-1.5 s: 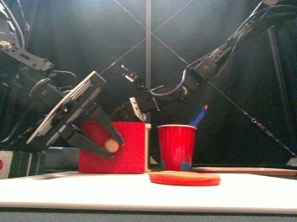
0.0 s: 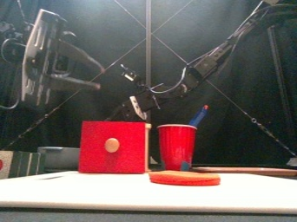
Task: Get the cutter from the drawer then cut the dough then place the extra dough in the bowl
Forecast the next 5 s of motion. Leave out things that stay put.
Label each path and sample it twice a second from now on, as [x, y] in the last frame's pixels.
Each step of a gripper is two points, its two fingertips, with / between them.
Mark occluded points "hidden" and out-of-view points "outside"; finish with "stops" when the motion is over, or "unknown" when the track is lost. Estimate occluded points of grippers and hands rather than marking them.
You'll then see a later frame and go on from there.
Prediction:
round metal cutter with handle: hidden hidden hidden hidden hidden hidden hidden [109, 117] [135, 97] [201, 109] [224, 144]
robot's left gripper: [98, 90]/[104, 59] [93, 57]/[87, 33] [93, 67]/[91, 50] [93, 66]/[91, 51] [93, 67]/[91, 52] [93, 68]/[91, 53] [92, 72]/[91, 57] [90, 77]/[90, 62] [90, 80]/[91, 66] [93, 81]/[96, 69] [112, 85]/[117, 75]
robot's right gripper: [105, 121]/[105, 121] [108, 90]/[108, 90] [123, 99]/[123, 100] [120, 110]/[124, 115] [115, 118]/[120, 121] [115, 126]/[119, 128] [116, 127]/[119, 128] [112, 105]/[115, 107] [136, 71]/[137, 74] [212, 75]/[207, 79] [225, 120]/[218, 121]

